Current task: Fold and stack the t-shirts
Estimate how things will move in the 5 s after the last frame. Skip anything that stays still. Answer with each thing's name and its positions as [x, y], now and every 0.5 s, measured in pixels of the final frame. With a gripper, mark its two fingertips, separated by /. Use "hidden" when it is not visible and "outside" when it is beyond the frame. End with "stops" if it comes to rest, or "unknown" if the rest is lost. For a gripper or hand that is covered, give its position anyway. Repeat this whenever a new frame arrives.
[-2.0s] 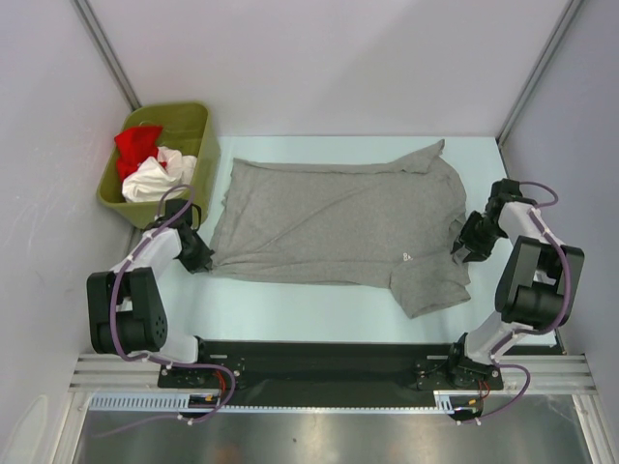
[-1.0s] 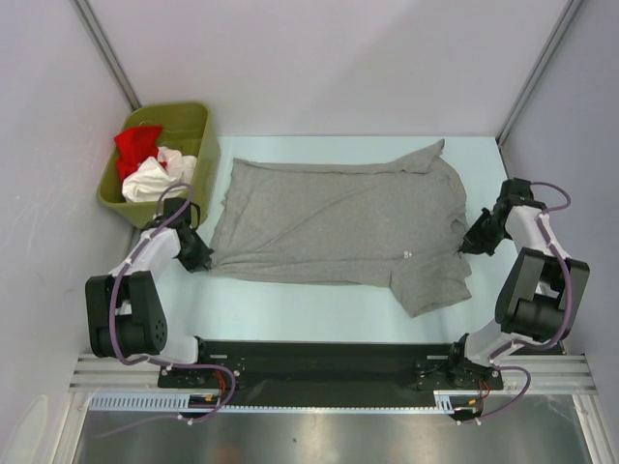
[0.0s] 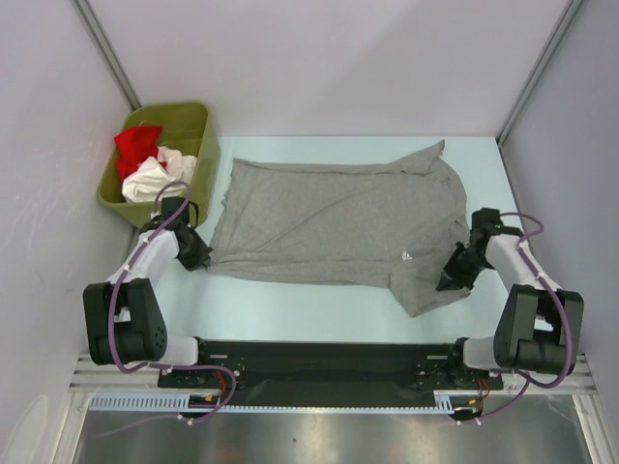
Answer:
gray t-shirt: [350, 224] [349, 225] [348, 226] [348, 226] [348, 226] [349, 226] [349, 212] [349, 195] [348, 216] [344, 238] [344, 238]
robot's left gripper: [207, 265]/[207, 265] [207, 266]/[207, 266] [207, 266]/[207, 266] [207, 267]/[207, 267] [208, 268]/[208, 268] [208, 268]/[208, 268] [204, 260]/[204, 260] [195, 204]/[195, 204] [191, 294]/[194, 289] [199, 297]/[205, 289] [223, 300]/[228, 292]
robot's right gripper: [439, 288]/[439, 288] [398, 302]/[398, 302] [395, 278]/[403, 283] [437, 308]/[442, 319] [441, 303]/[448, 315] [448, 299]/[448, 299] [485, 239]/[485, 239] [504, 185]/[504, 185] [485, 269]/[485, 269] [472, 274]/[472, 274] [469, 272]/[469, 272]

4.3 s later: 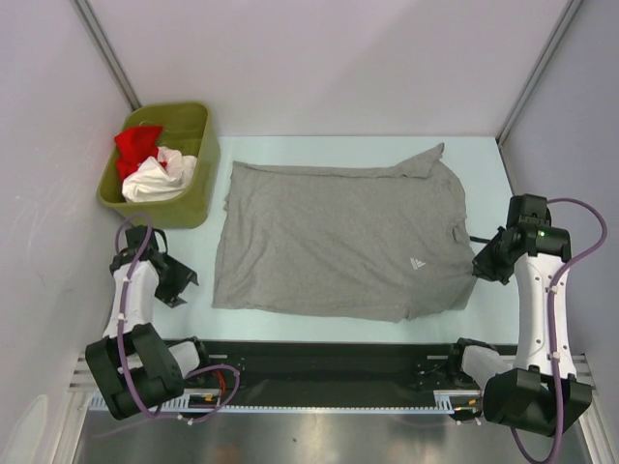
gray t-shirt: [344, 238] [344, 238] [344, 238] [344, 238] [345, 215] [346, 185] [354, 154] [368, 123] [366, 100] [360, 101] [360, 104]
robot's left gripper: [185, 300]/[195, 285] [223, 295]/[226, 291] [218, 304]/[224, 294] [217, 313]/[223, 299] [218, 301]/[218, 301] [198, 194]/[198, 194] [200, 85]/[200, 85] [209, 46]/[209, 46] outside outside outside
robot's right gripper: [477, 274]/[477, 274] [468, 273]/[468, 273] [469, 269]/[469, 269] [469, 267]/[469, 267] [470, 264]/[470, 264] [488, 215]/[488, 215] [554, 114]/[554, 114] [555, 88]/[555, 88] [609, 6]/[609, 6] outside outside

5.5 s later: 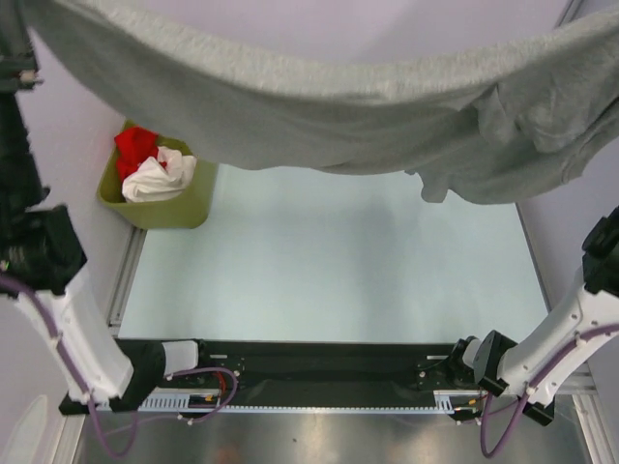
gray t-shirt: [353, 111] [364, 157] [374, 202] [381, 229] [379, 227] stops
robot's left gripper: outside outside [228, 116]/[228, 116] [258, 138]/[258, 138] [260, 127]/[260, 127] [261, 123]/[261, 123] [256, 137]/[264, 130] [252, 173]/[267, 165] [245, 250]/[262, 243] [253, 263]/[264, 258] [252, 254]/[255, 254]
robot's right gripper: outside outside [527, 148]/[527, 148] [498, 154]/[498, 154] [492, 145]/[492, 145] [485, 147]/[485, 147] [477, 138]/[483, 145] [480, 156]/[497, 173] [423, 206]/[446, 220] [441, 245]/[459, 261] [450, 258]/[467, 275]

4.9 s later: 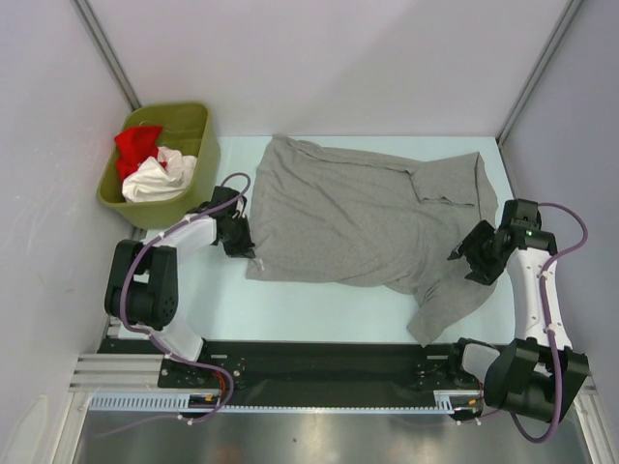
robot's left gripper: [254, 255]/[254, 255] [244, 256]/[255, 252] [249, 252]/[249, 252] [249, 240]/[249, 240] [240, 245]/[255, 242] [248, 253]/[254, 252] [249, 251]/[249, 251] [251, 218]/[251, 218] [257, 201]/[257, 201] [254, 195]/[262, 193] [246, 228]/[251, 226]

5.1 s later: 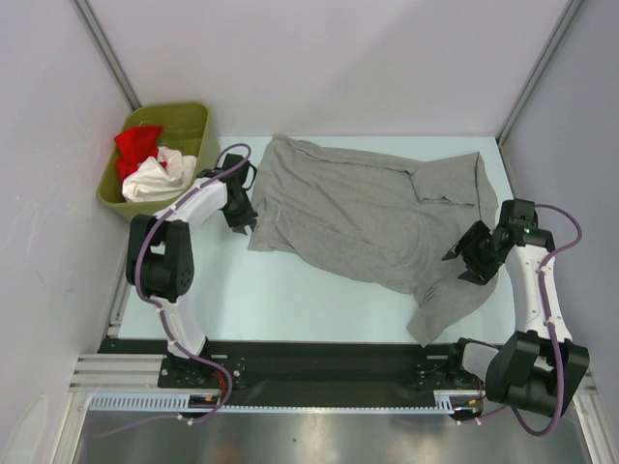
gray t-shirt: [382, 221] [382, 221] [382, 222] [379, 223] [376, 224] [374, 225] [374, 225] [374, 225] [374, 225] [373, 225] [370, 229]
robot's left gripper: [247, 232]/[251, 230] [253, 243]/[258, 240] [255, 241]/[255, 241] [241, 240]/[241, 240] [232, 248]/[232, 248] [227, 258]/[230, 256] [225, 258]/[233, 255] [232, 257]/[232, 257] [231, 257]/[231, 257] [224, 257]/[224, 257] [217, 270]/[217, 270]
robot's right gripper: [444, 259]/[460, 275] [448, 259]/[463, 276] [450, 260]/[465, 277] [479, 281]/[489, 294] [481, 292]/[495, 311] [478, 290]/[488, 304] [476, 289]/[486, 302] [477, 289]/[485, 301] [476, 291]/[483, 299] [479, 296]/[479, 296] [496, 298]/[496, 298]

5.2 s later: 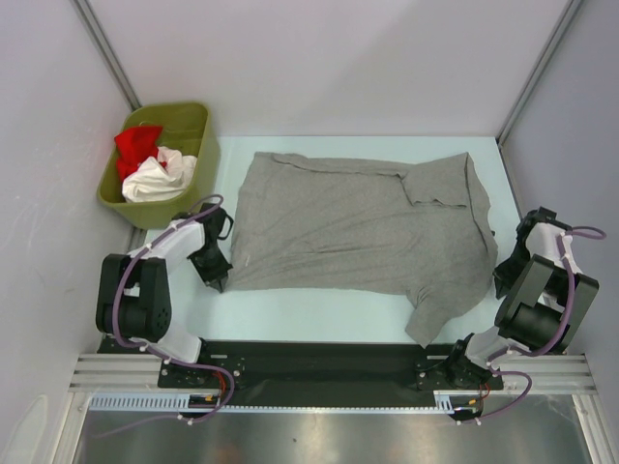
gray t-shirt: [368, 231] [366, 236] [366, 236] [365, 237] [365, 238] [361, 242] stops
robot's left gripper: [220, 290]/[220, 290] [215, 296]/[215, 296] [214, 291]/[214, 291] [213, 291]/[213, 291] [200, 288]/[200, 288] [198, 301]/[198, 301] [201, 292]/[201, 292] [203, 299]/[203, 299] [199, 302]/[209, 296] [217, 275]/[230, 266] [329, 216]/[338, 212]
robot's right gripper: [500, 297]/[500, 297] [480, 286]/[493, 298] [477, 288]/[483, 293] [494, 302]/[494, 302] [502, 285]/[502, 285] [505, 297]/[505, 297] [499, 285]/[499, 285] [502, 294]/[502, 294] [493, 223]/[513, 240] [450, 199]/[460, 208] [454, 203]/[464, 213]

